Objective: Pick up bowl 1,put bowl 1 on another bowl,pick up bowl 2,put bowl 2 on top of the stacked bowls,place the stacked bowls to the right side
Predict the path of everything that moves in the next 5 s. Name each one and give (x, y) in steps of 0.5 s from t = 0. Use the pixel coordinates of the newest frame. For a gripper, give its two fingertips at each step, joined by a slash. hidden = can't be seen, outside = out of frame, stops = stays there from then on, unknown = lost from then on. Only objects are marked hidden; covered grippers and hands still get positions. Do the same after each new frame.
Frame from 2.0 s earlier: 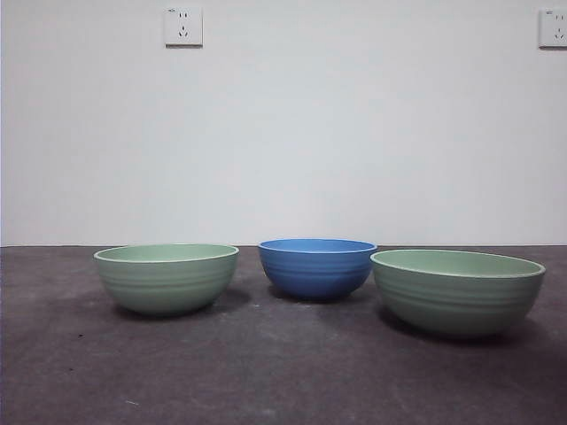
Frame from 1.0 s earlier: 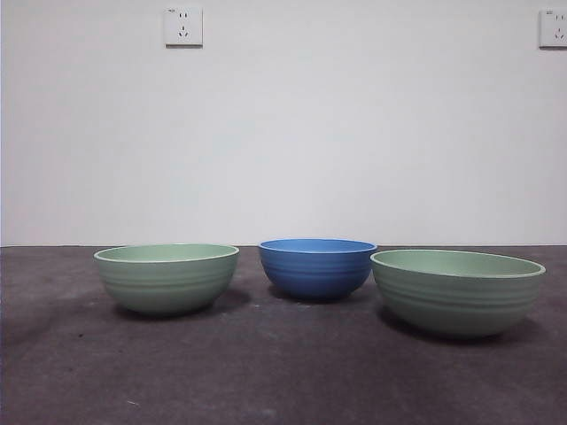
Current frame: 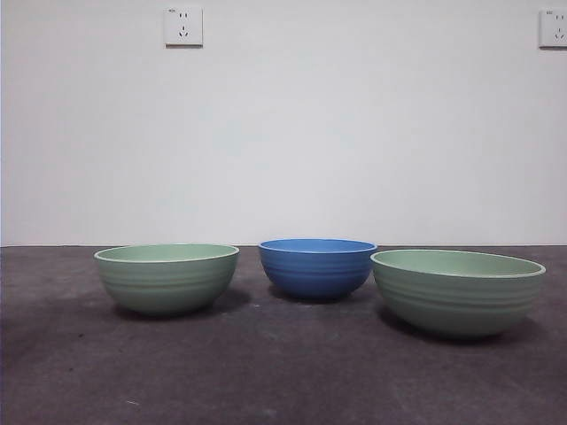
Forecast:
green bowl: (458, 294) (458, 294) (458, 294) (458, 294) (460, 287) (448, 231) (376, 159) (326, 218) (315, 252) stops
left gripper: outside outside outside outside outside outside outside outside outside (22, 177)/(89, 140) (87, 254)/(150, 244)
right gripper: outside outside (524, 99)/(565, 115) (495, 224)/(563, 239) (505, 277)/(546, 286) (503, 226)/(519, 230) (424, 148)/(435, 150) (363, 207)/(380, 208) (344, 226)/(374, 228) (381, 84)/(415, 93) outside

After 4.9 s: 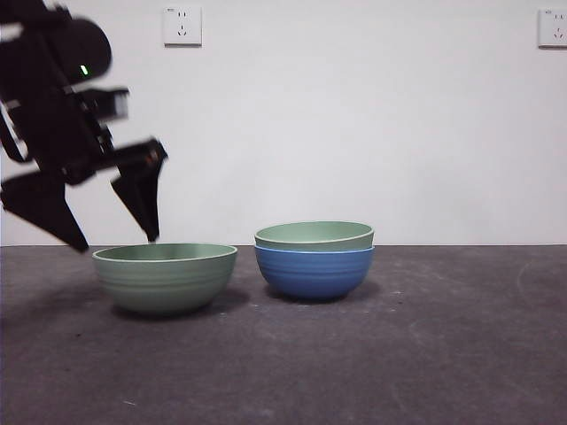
green bowl: (167, 280) (166, 279) (180, 213) (265, 140) (302, 201) (309, 225) (313, 236) stops
left gripper: (85, 251)/(154, 241) (102, 271)/(121, 267) (118, 196)/(135, 194) (206, 135)/(222, 135) (248, 193)/(263, 193) (256, 219)/(274, 219) (251, 204)/(285, 200) (214, 122)/(252, 113) outside outside outside
right gripper: outside outside outside outside outside outside outside outside (371, 88)/(440, 115) (336, 227)/(392, 239) (349, 249)/(373, 255)

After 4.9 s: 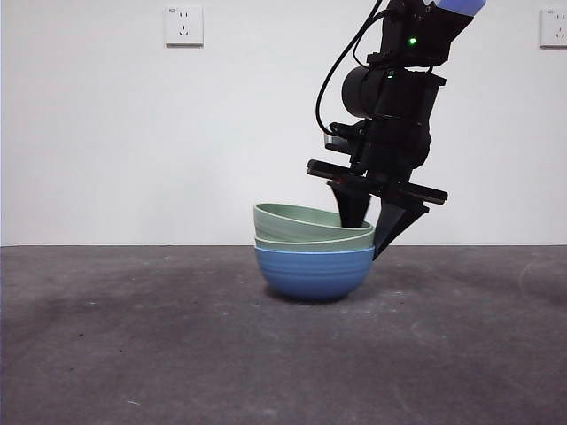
green bowl: (315, 252) (318, 239) (382, 220) (443, 240) (458, 257) (468, 259) stops
green bowl: (313, 236) (316, 223) (380, 206) (441, 226) (455, 243) (466, 244) stops
blue bowl: (315, 270) (319, 257) (384, 237) (445, 257) (460, 274) (467, 275) stops
right gripper: (346, 253)/(372, 260) (357, 233)/(377, 235) (426, 209)/(445, 208) (487, 228)/(508, 226) (504, 247)/(525, 244) (503, 250)/(539, 260) (555, 65)/(565, 76) outside outside outside outside

